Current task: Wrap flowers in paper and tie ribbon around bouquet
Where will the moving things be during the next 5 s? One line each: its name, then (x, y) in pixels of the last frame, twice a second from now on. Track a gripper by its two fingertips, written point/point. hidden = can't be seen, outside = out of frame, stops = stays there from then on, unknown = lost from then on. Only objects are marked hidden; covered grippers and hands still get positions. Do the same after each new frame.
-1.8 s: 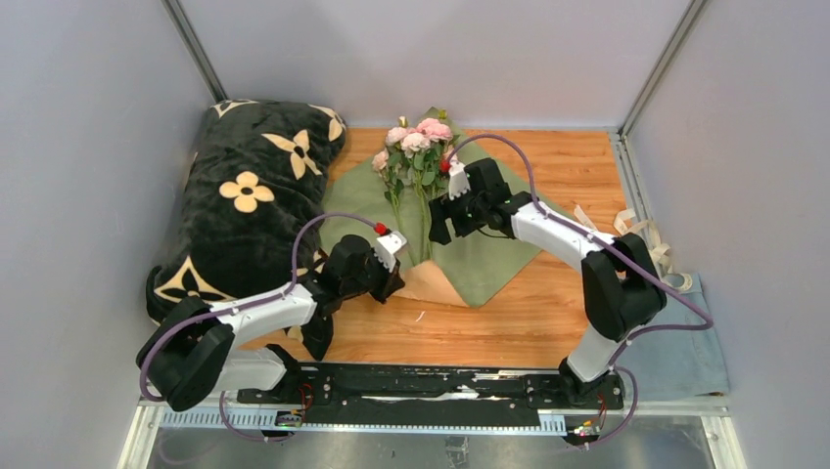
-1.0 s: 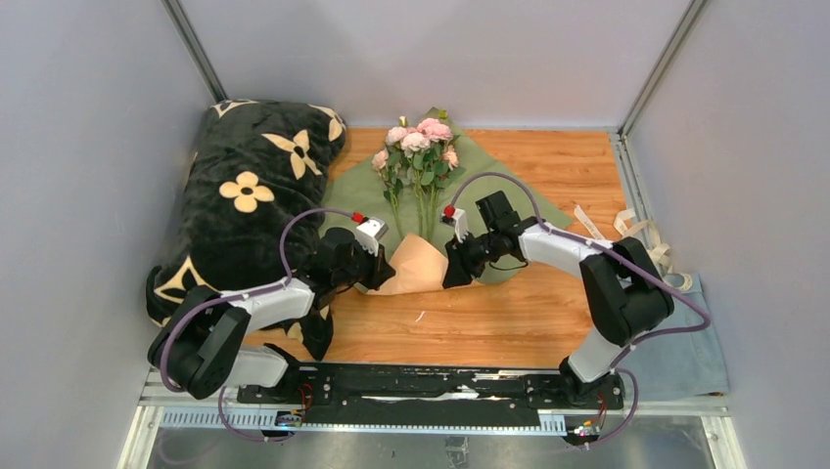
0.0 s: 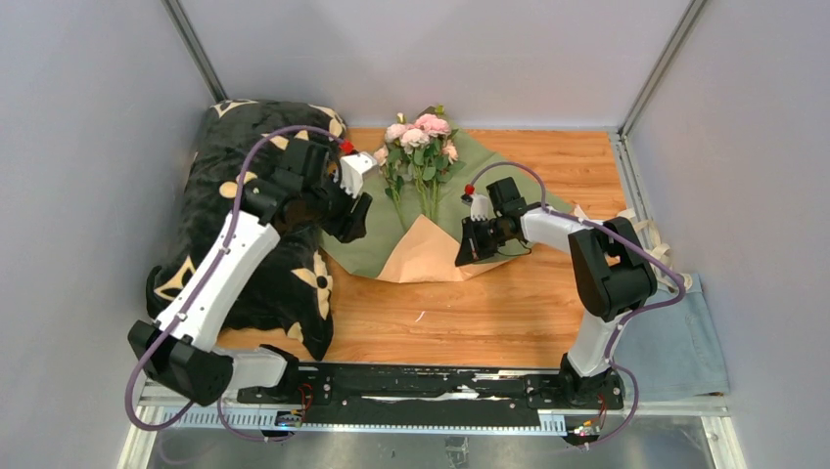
robot's left gripper: (352, 220)/(366, 232) (408, 268)/(415, 275) (389, 265)/(396, 267) (357, 244)/(366, 248) (374, 247)/(386, 269) (371, 267)/(374, 282) (370, 280)/(370, 280) (359, 247)/(366, 268) (397, 266)/(401, 273) stops
robot's right gripper: (456, 263)/(456, 263) (457, 262)/(457, 262) (459, 264)/(459, 264) (461, 265)/(461, 265) (461, 264)/(461, 264) (461, 264)/(461, 264) (464, 263)/(464, 263) (462, 263)/(462, 263) (463, 262)/(463, 262) (476, 239)/(481, 237) (457, 284)/(457, 284)

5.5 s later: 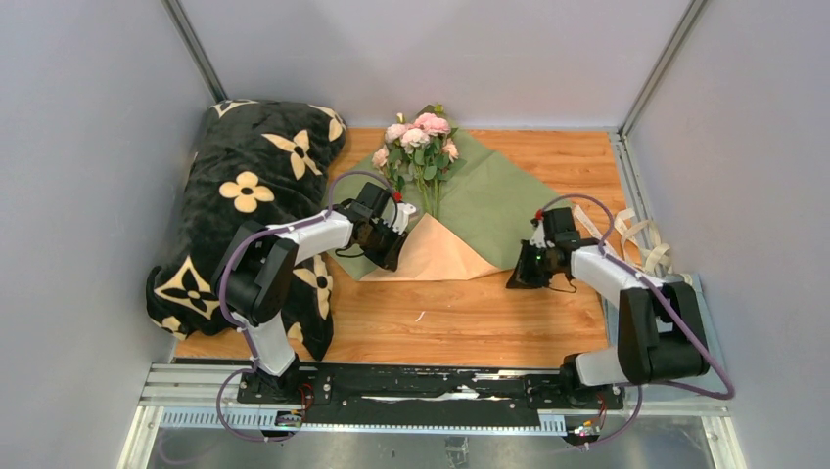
green and peach wrapping paper: (440, 211) (440, 211) (440, 211) (440, 211) (440, 211) (440, 210) (440, 208) (440, 207) (440, 207) (440, 202) (419, 201)
robot's left gripper: (393, 265)/(397, 269) (393, 265)/(397, 269) (393, 265)/(397, 269) (393, 266)/(397, 269) (393, 266)/(397, 269) (397, 244)/(404, 251) (427, 251)/(435, 258) (430, 246)/(438, 253) (431, 245)/(439, 252) (442, 241)/(450, 249) (427, 230)/(439, 239)
robot's right gripper: (507, 285)/(507, 285) (468, 278)/(468, 278) (530, 273)/(530, 273) (486, 273)/(506, 294) (485, 270)/(492, 280) (485, 272)/(485, 272) (485, 272)/(488, 274) (464, 265)/(478, 281) (473, 263)/(473, 263) (485, 260)/(485, 260) (465, 265)/(465, 265)

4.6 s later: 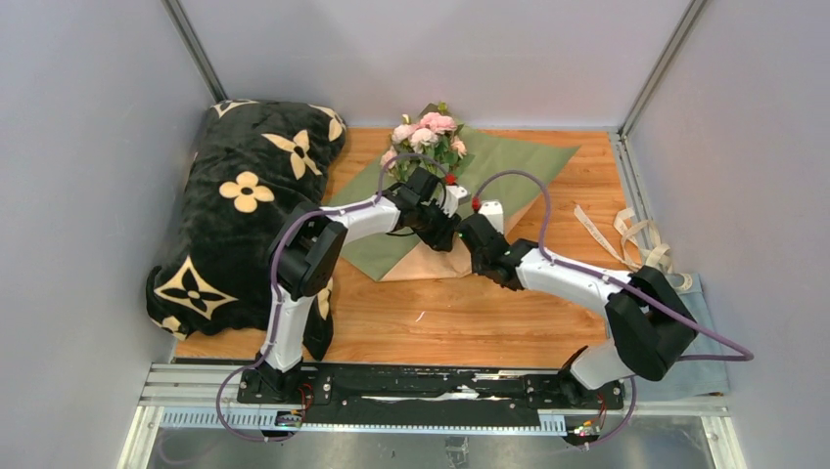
green and peach wrapping paper: (440, 201) (417, 201) (407, 201) (407, 201) (407, 201) (404, 207) stops
robot's left gripper: (444, 241)/(451, 249) (418, 222)/(431, 230) (412, 186)/(430, 192) (414, 204)/(434, 208) (422, 206)/(422, 206) (396, 221)/(396, 221) stops
robot's right gripper: (484, 260)/(484, 260) (462, 267)/(462, 267) (447, 269)/(447, 269) (446, 268)/(446, 268) (447, 267)/(447, 267) (440, 279)/(444, 258) (411, 251)/(415, 246) (461, 271)/(461, 271) (443, 216)/(443, 216) (478, 172)/(478, 172) (464, 160)/(476, 168)

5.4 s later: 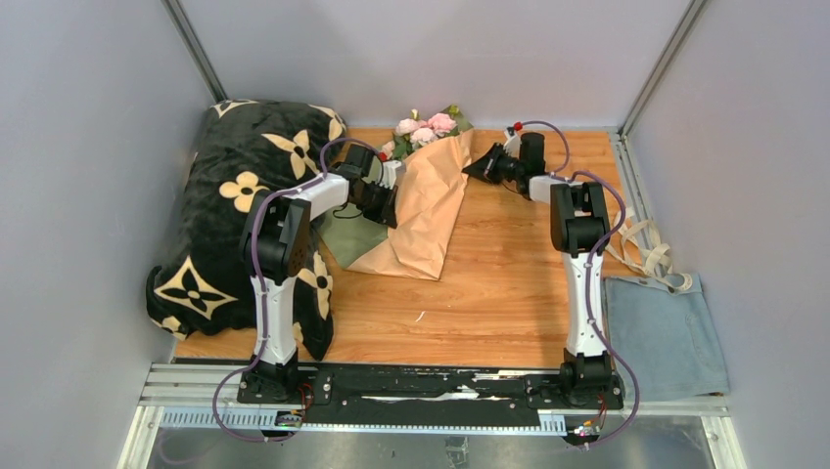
pink flower bunch: (424, 159) (454, 172) (462, 176) stops
green and peach wrapping paper: (403, 207) (430, 219) (437, 222) (437, 223) (437, 223) (437, 223) (437, 223) (437, 223) (443, 219) (452, 218) (459, 219)
robot's left gripper: (397, 226)/(397, 226) (419, 240)/(419, 240) (433, 245)/(433, 245) (433, 243)/(433, 243) (432, 243)/(432, 243) (430, 241)/(433, 243) (335, 214)/(363, 211) (351, 240)/(371, 233) (380, 218)/(380, 218) (461, 209)/(461, 209) (468, 220)/(468, 220)
robot's right gripper: (463, 171)/(463, 171) (492, 181)/(492, 181) (529, 183)/(533, 185) (458, 282)/(458, 282) (483, 296)/(483, 296) (442, 278)/(442, 278) (442, 278)/(442, 278) (443, 278)/(443, 278) (442, 278)/(442, 278) (439, 275)/(439, 275) (440, 265)/(440, 265)

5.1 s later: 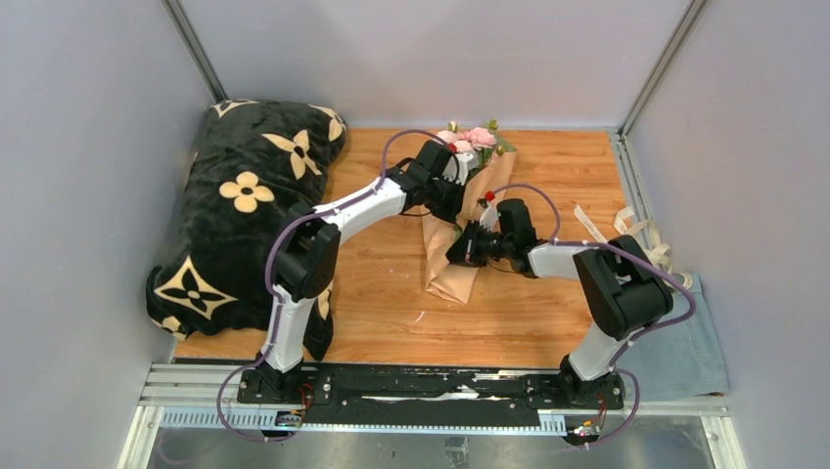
robot's left gripper: (469, 223)/(469, 223) (446, 215)/(446, 215) (438, 213)/(438, 213) (442, 211)/(442, 211) (460, 220)/(460, 220) (462, 228)/(462, 228) (475, 251)/(475, 251) (472, 236)/(480, 264) (476, 234)/(480, 267) (473, 238)/(477, 270) (466, 248)/(467, 280)
robot's right gripper: (441, 260)/(441, 260) (441, 231)/(441, 231) (428, 221)/(428, 221) (422, 227)/(422, 227) (438, 233)/(438, 233) (486, 216)/(487, 216) (487, 229)/(489, 230) (490, 187)/(501, 190) (460, 207)/(473, 207) (457, 213)/(469, 213) (455, 217)/(464, 218)

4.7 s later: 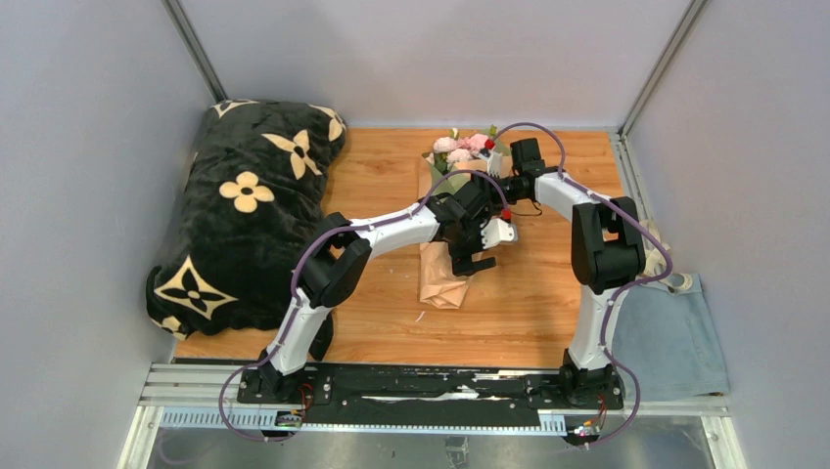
robot's left gripper: (470, 243)/(473, 275) (464, 249)/(463, 281) (464, 248)/(461, 281) (464, 248)/(461, 281) (464, 248)/(461, 281) (474, 237)/(472, 271) (417, 179)/(428, 199) (420, 200)/(432, 222) (435, 194)/(443, 209) (444, 202)/(444, 202) (448, 204)/(448, 204)
robot's right gripper: (456, 216)/(466, 216) (459, 213)/(466, 214) (460, 184)/(475, 183) (433, 208)/(444, 201) (439, 205)/(439, 205) (448, 201)/(448, 201) (449, 204)/(449, 204) (448, 203)/(448, 203) (448, 202)/(448, 202) (448, 201)/(448, 201) (475, 196)/(486, 198)

